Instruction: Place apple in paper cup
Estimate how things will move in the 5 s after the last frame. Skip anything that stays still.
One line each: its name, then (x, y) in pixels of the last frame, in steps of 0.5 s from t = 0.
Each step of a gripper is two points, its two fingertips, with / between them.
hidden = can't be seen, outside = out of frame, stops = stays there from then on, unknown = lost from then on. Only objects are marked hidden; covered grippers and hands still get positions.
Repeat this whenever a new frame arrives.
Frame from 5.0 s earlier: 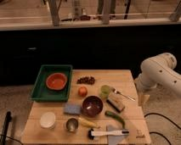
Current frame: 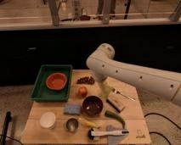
robot's right gripper: (103, 92)/(92, 76) (99, 92)/(87, 76) (96, 92)/(84, 77) (94, 93)/(81, 78) (91, 93)/(78, 79) (91, 94)/(77, 80) (89, 94)/(75, 81) (88, 94)/(74, 82) (88, 93)/(72, 83) (86, 93)/(70, 83) (85, 93)/(69, 84)

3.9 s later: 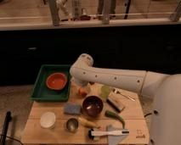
robot's right gripper: (88, 93)/(72, 83) (86, 93)/(70, 83) (84, 92)/(69, 84) (87, 93)/(72, 84) (87, 94)/(72, 85) (87, 95)/(72, 86) (87, 96)/(72, 87) (87, 98)/(72, 89) (88, 99)/(73, 91) (89, 99)/(75, 90) (85, 95)/(79, 91)

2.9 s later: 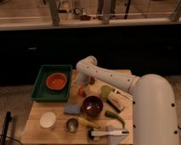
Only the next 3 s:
red apple: (83, 91) (83, 92) (83, 92) (83, 92) (82, 91) (83, 88) (83, 86)
robot's right gripper: (87, 96)/(72, 87) (87, 98)/(72, 89) (87, 99)/(73, 91) (88, 99)/(74, 90) (86, 96)/(78, 91) (83, 91)/(83, 90) (82, 89)/(81, 88)

